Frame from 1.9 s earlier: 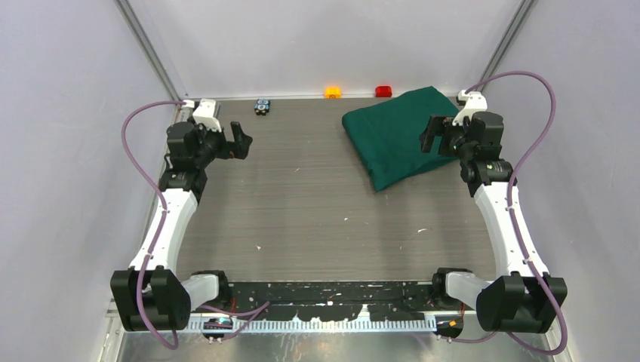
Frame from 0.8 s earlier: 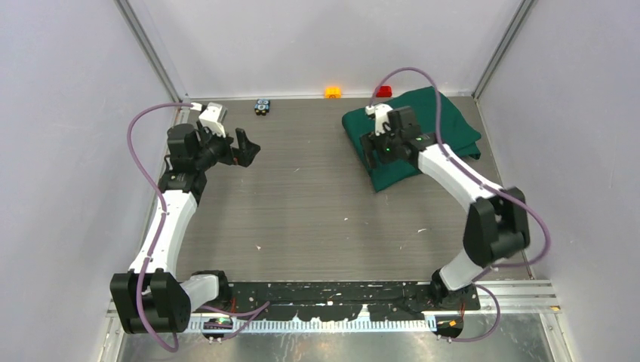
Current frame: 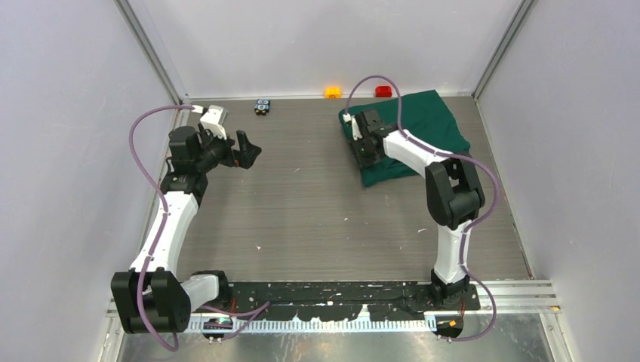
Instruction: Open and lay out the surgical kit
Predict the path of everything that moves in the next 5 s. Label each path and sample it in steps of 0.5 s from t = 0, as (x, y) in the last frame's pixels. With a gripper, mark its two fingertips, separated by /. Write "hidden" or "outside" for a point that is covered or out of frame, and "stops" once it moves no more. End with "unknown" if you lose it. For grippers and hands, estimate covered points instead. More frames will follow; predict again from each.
green surgical drape: (403, 137) (376, 137) (355, 137) (355, 137) (355, 137) (359, 142) stops
robot's left gripper: (234, 141)/(259, 148) (233, 141)/(258, 147) (238, 141)/(263, 147) (260, 135)/(284, 145) (275, 137)/(297, 150) (292, 138)/(313, 155) (343, 134)/(359, 155) (399, 152)/(411, 171) (408, 154)/(420, 168) (412, 156)/(418, 163) (411, 155)/(412, 155)
robot's right gripper: (358, 168)/(366, 165) (320, 164)/(328, 162) (308, 163)/(325, 158) (371, 119)/(389, 117) (374, 151)/(387, 148) (375, 165)/(388, 164) (408, 139)/(425, 139) (459, 153)/(476, 160) (454, 156)/(470, 163) (450, 158)/(465, 165) (448, 160)/(463, 167)

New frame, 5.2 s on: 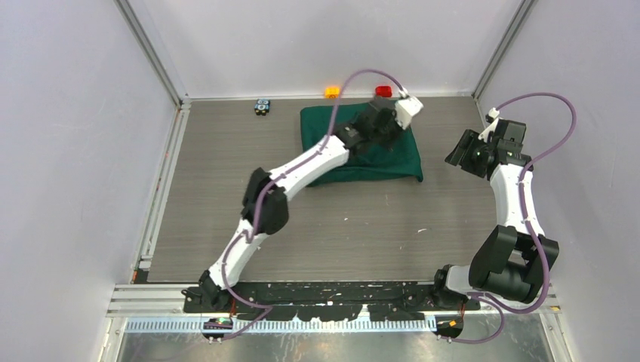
green surgical drape: (360, 143) (310, 138) (303, 158) (303, 158) (303, 158) (303, 158) (303, 158) (306, 157) (323, 156) (338, 155) (338, 155)
robot's left gripper: (397, 135)/(398, 135) (193, 140)/(208, 141) (171, 179)/(202, 182) (195, 166)/(225, 168) (202, 165)/(232, 166) (203, 166)/(233, 167) (203, 166)/(233, 167) (206, 160)/(235, 163) (209, 157)/(237, 160) (211, 159)/(239, 162) (213, 161)/(240, 164)
robot's right gripper: (448, 160)/(463, 167) (445, 162)/(460, 168) (377, 153)/(393, 149) (330, 168)/(340, 159) (335, 171)/(343, 163) (338, 168)/(342, 164) (342, 166)/(343, 164) (413, 129)/(413, 129) (501, 174)/(515, 180) (451, 154)/(466, 154) (434, 154)/(448, 151)

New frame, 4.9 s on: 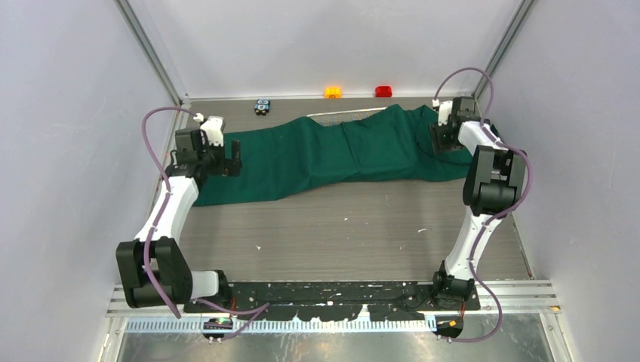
robot's left gripper: (213, 161)/(240, 164) (213, 160)/(241, 163) (213, 160)/(240, 163) (213, 158)/(241, 161) (215, 153)/(242, 157) (218, 154)/(245, 158) (218, 153)/(245, 157) (219, 152)/(246, 156) (224, 147)/(249, 153) (262, 145)/(281, 160) (270, 132)/(288, 146)
robot's right gripper: (435, 153)/(449, 150) (435, 152)/(442, 150) (451, 141)/(451, 141) (426, 146)/(437, 142) (419, 149)/(428, 145) (422, 150)/(425, 149) (429, 145)/(430, 145) (457, 120)/(458, 120) (462, 137)/(463, 137) (472, 162)/(472, 162) (478, 193)/(478, 193)

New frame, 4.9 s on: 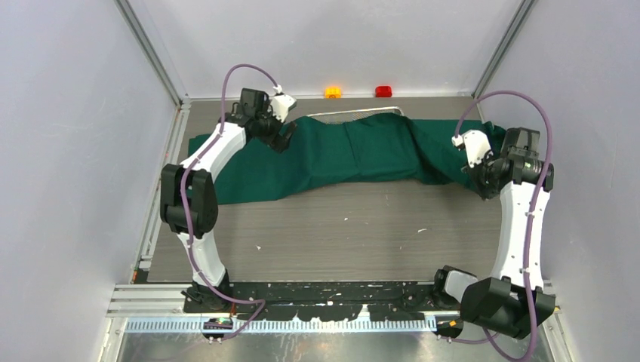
green surgical drape: (342, 158) (347, 162) (352, 165) (354, 166) (354, 166) (354, 168) stops
robot's left gripper: (270, 132)/(288, 146) (269, 136)/(287, 150) (263, 137)/(281, 153) (259, 141)/(278, 157) (261, 141)/(279, 158) (302, 117)/(314, 137) (336, 129)/(337, 154) (339, 120)/(337, 145) (333, 130)/(332, 147) (322, 136)/(321, 143) (308, 151)/(307, 164)
robot's right gripper: (477, 190)/(477, 190) (485, 219)/(485, 219) (465, 184)/(480, 175) (403, 149)/(417, 139) (408, 143)/(411, 141) (412, 142)/(412, 142) (412, 155)/(412, 155) (416, 161)/(416, 161) (424, 163)/(424, 163) (426, 164)/(426, 164) (430, 178)/(430, 178)

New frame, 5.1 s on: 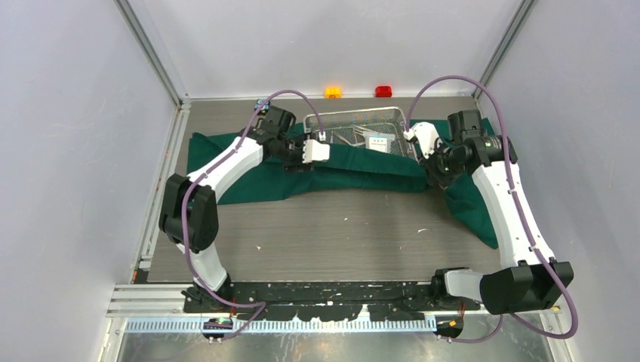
green surgical drape: (354, 173) (355, 174) (355, 174) (355, 174) (353, 175) (347, 180) (345, 190) (344, 197) (344, 198) stops
robot's left gripper: (307, 153)/(307, 170) (300, 156)/(298, 177) (292, 146)/(291, 166) (291, 152)/(291, 162) (282, 163)/(282, 164) (267, 221)/(266, 222) (259, 251)/(255, 262) (256, 224)/(252, 252) (217, 207)/(226, 226) (205, 223)/(213, 238) (193, 245)/(197, 259)
robot's right gripper: (431, 181)/(431, 181) (431, 182)/(431, 182) (433, 176)/(433, 176) (433, 173)/(433, 173) (435, 178)/(435, 178) (442, 216)/(443, 214) (451, 245)/(453, 240) (448, 241)/(459, 223) (425, 213)/(437, 200) stops

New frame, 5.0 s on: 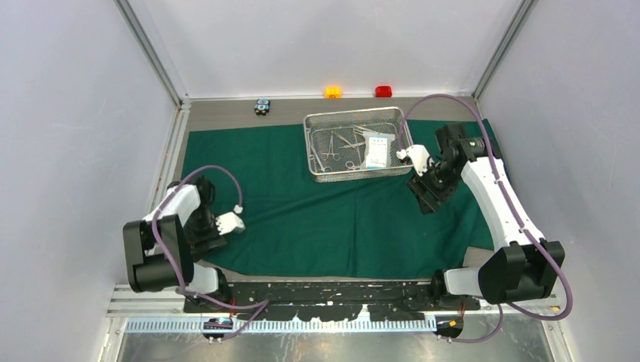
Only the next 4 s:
metal mesh instrument tray: (360, 144) (360, 144) (360, 144) (360, 144) (360, 144) (360, 144) (356, 144) (345, 143) (339, 143)
robot's left gripper: (192, 246)/(196, 260) (199, 187)/(211, 202) (226, 165)/(244, 172) (228, 157)/(247, 165) (237, 161)/(243, 164) (241, 162)/(241, 163) (237, 161)/(238, 161) (223, 154)/(223, 154) (220, 154)/(220, 154)
robot's right gripper: (424, 212)/(435, 200) (423, 184)/(438, 177) (427, 158)/(444, 155) (431, 160)/(447, 158) (436, 160)/(452, 159) (435, 152)/(451, 152) (425, 158)/(439, 159) (422, 159)/(436, 160) (427, 158)/(441, 158)

